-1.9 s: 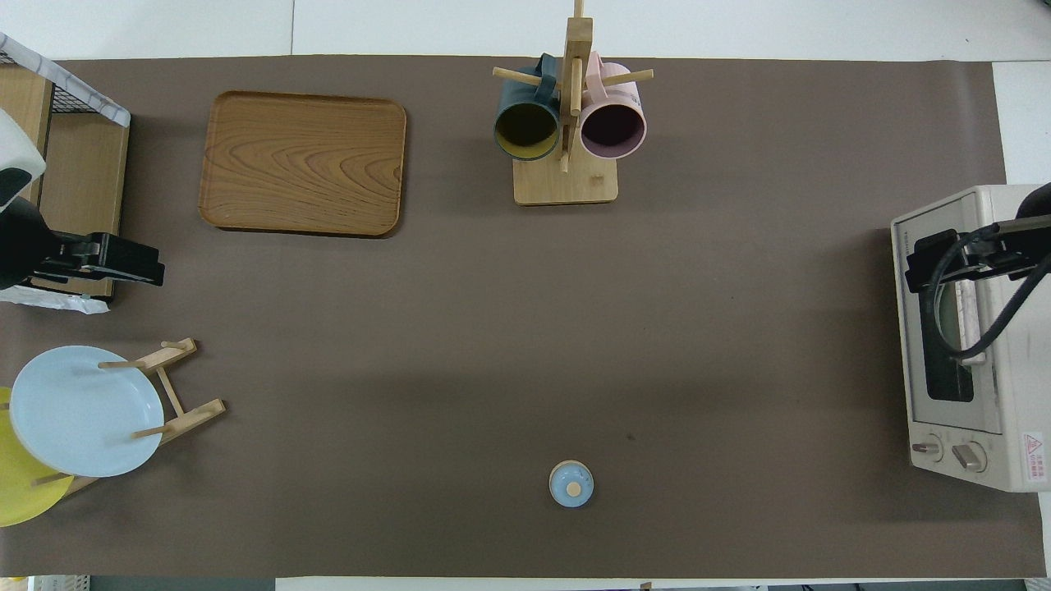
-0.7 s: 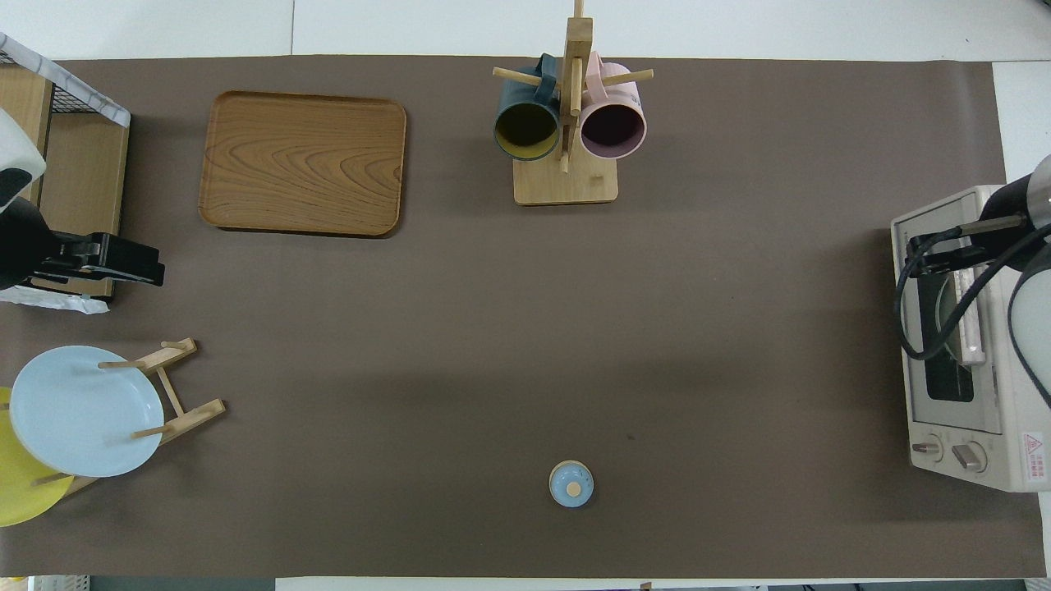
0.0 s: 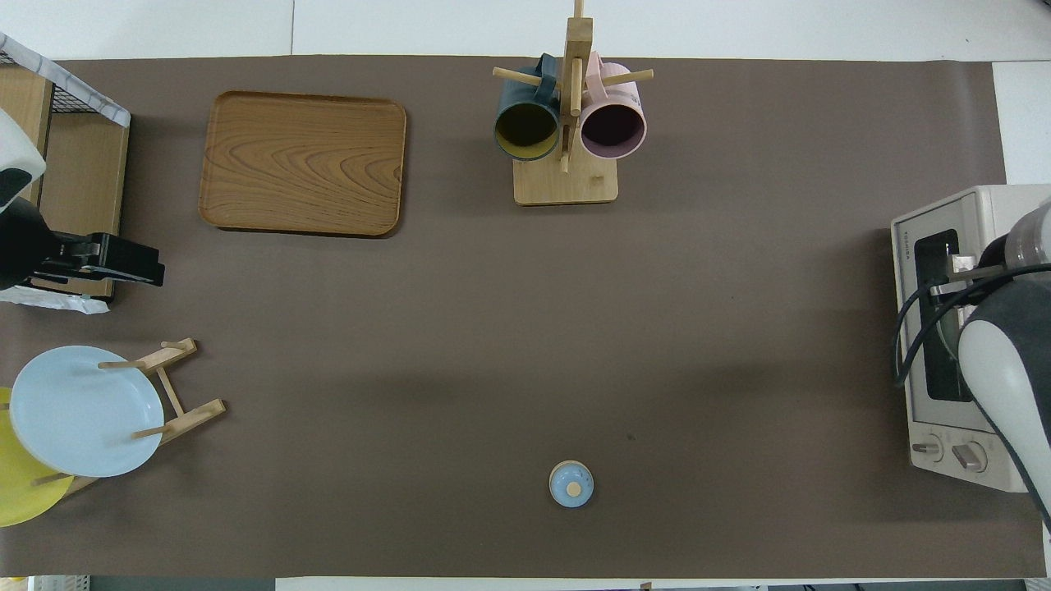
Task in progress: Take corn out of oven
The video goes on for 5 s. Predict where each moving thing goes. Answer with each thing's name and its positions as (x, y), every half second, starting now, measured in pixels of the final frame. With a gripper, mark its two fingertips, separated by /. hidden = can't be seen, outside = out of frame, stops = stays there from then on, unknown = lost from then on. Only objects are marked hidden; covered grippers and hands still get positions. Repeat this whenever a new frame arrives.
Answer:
toaster oven door: (949, 312) (949, 312) (947, 312) (945, 312) (929, 312) (904, 313) (877, 317) (865, 318) (855, 321) stops
robot's left gripper: (152, 272)/(61, 271) (143, 271)/(53, 271) (141, 271)/(50, 271) (143, 271)/(52, 271) (142, 271)/(52, 271) (143, 264)/(52, 264) (143, 261)/(52, 261) (143, 261)/(53, 261) (153, 259)/(65, 259) (162, 258)/(75, 257) (164, 255)/(78, 254)
robot's right gripper: (959, 296)/(952, 297) (990, 326)/(982, 327) (989, 329)/(982, 329) (981, 327)/(974, 328) (945, 327)/(937, 327) (896, 324)/(889, 325) (837, 314)/(831, 314) (821, 314)/(814, 315) (798, 316)/(792, 316) (785, 312)/(779, 312) (785, 297)/(776, 297)

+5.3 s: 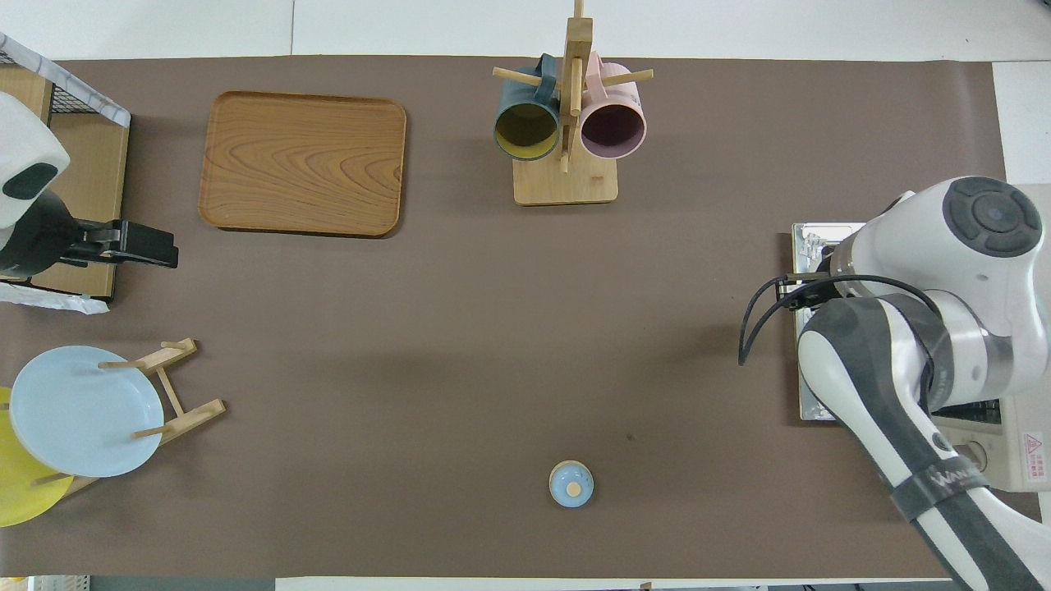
light green plate: hidden (931, 310) (931, 310) (931, 310) (931, 310) (933, 312) (924, 314) (894, 313) (797, 325) (696, 337) (633, 342)
yellow corn cob: hidden (934, 310) (934, 310) (934, 310) (934, 310) (937, 312) (928, 315) hidden (734, 335) (702, 338) (642, 343)
robot's right gripper: (839, 309)/(816, 309) (887, 328)/(863, 328) (880, 330)/(857, 332) (893, 334)/(861, 337) (896, 341)/(864, 344) (891, 347)/(869, 349) (877, 342)/(872, 344) (825, 339)/(823, 340) (729, 358)/(727, 359) (615, 362)/(613, 362) (526, 347)/(524, 347)

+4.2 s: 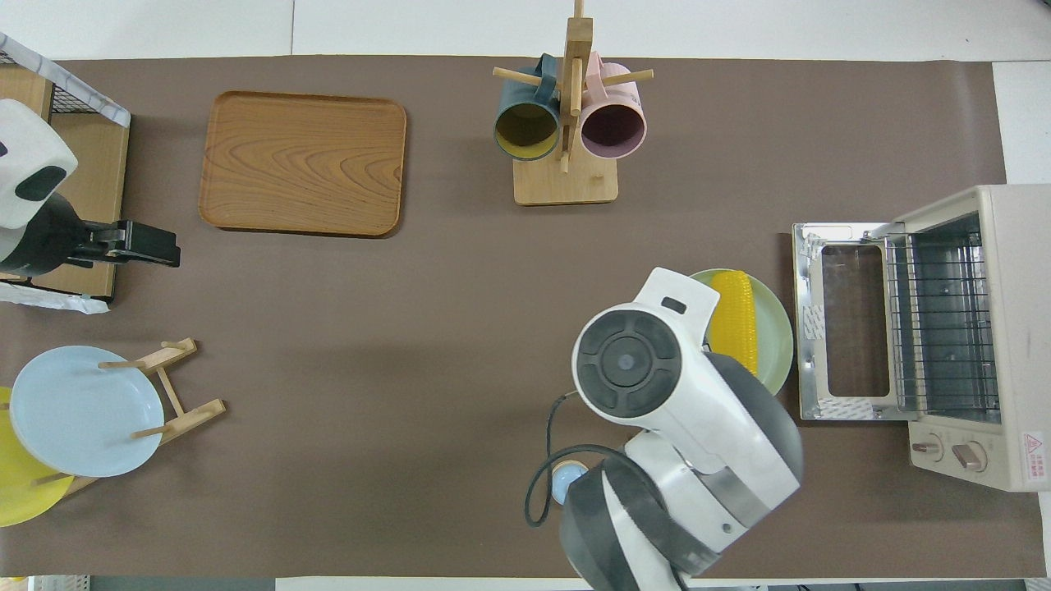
light green plate: (729, 335) (666, 340) (604, 345) (557, 348) stops
yellow corn cob: (734, 335) (674, 340) (613, 346) (568, 351) (558, 353) hidden (558, 353) stops
robot's left gripper: (168, 254)/(86, 255) (151, 254)/(69, 256) (151, 256)/(69, 258) (151, 255)/(69, 257) (152, 255)/(70, 257) (167, 256)/(87, 257) (296, 280)/(224, 268) (434, 302)/(366, 289) (536, 336)/(473, 322) (578, 347)/(520, 332) (589, 343)/(531, 334)
robot's right gripper: (667, 366)/(665, 366) (571, 360)/(570, 360) (518, 345)/(517, 345) (501, 361)/(500, 361) (509, 353)/(472, 355) (588, 299)/(525, 295) (767, 300)/(684, 289) (852, 301)/(764, 300) (892, 294)/(807, 298) (817, 335)/(773, 338) (768, 370)/(767, 370)

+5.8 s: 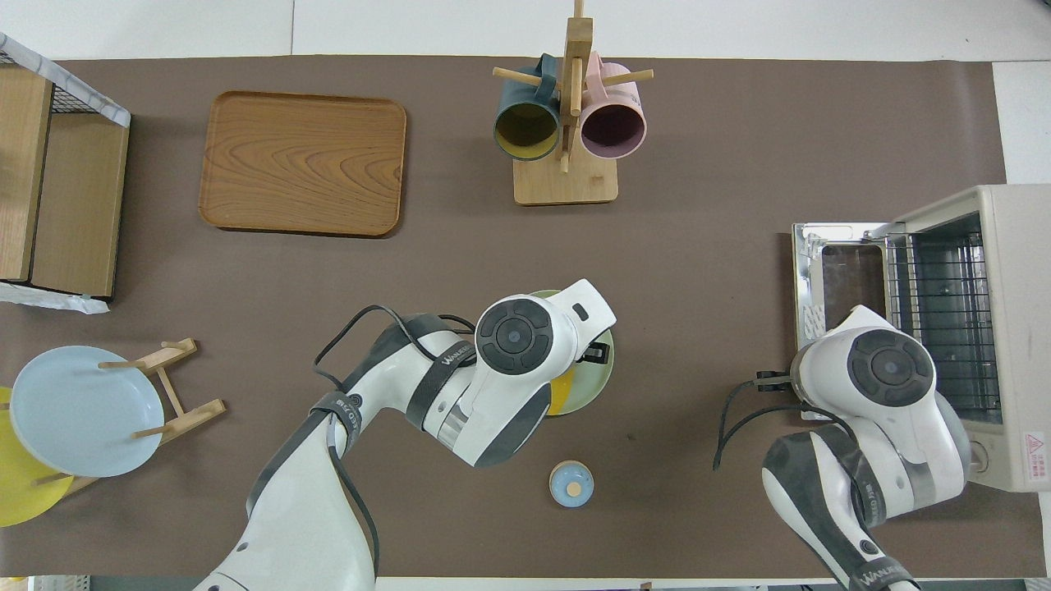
toaster oven door: (851, 322) (852, 321) (866, 318) (921, 314) (949, 312) stops
yellow corn cob: (558, 353) (556, 351) (548, 344) (507, 314) (434, 262) (373, 208) (346, 170) (342, 159) stops
robot's left gripper: (587, 348)/(533, 340) (574, 343)/(540, 338) (566, 336)/(533, 332) (529, 304)/(493, 303) (443, 241)/(408, 246) (388, 192)/(353, 197) (353, 153)/(320, 158) (358, 151)/(327, 153) (358, 149)/(326, 151) (364, 145)/(311, 147) (339, 140)/(282, 142)
robot's right gripper: (792, 380)/(791, 380) (795, 381)/(794, 381) (825, 372)/(824, 372) (942, 372)/(941, 372) (984, 372)/(984, 372) (988, 345)/(987, 345) (904, 331)/(890, 334) (864, 324)/(785, 338) (927, 317)/(840, 322) (922, 296)/(835, 302) (923, 294)/(836, 299)

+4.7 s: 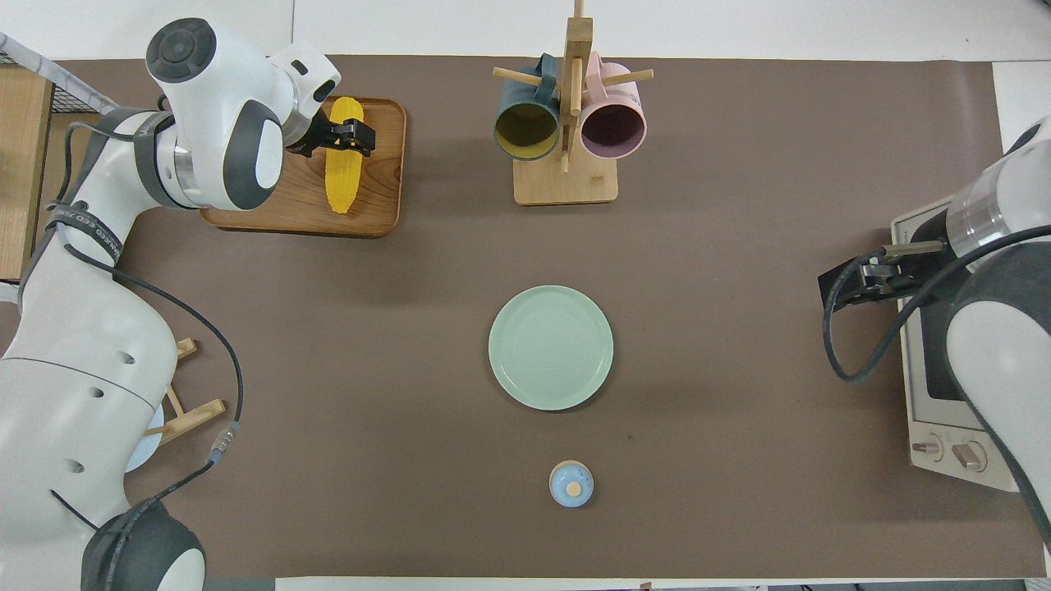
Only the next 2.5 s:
robot's left gripper: (362, 146)/(308, 148) (298, 131)/(237, 135) (205, 161)/(128, 169) (153, 261)/(65, 269) (167, 290)/(80, 297) (171, 287)/(83, 293)
robot's right gripper: (917, 295)/(830, 302) (928, 292)/(842, 297) (980, 289)/(892, 293) (990, 289)/(901, 293) stops

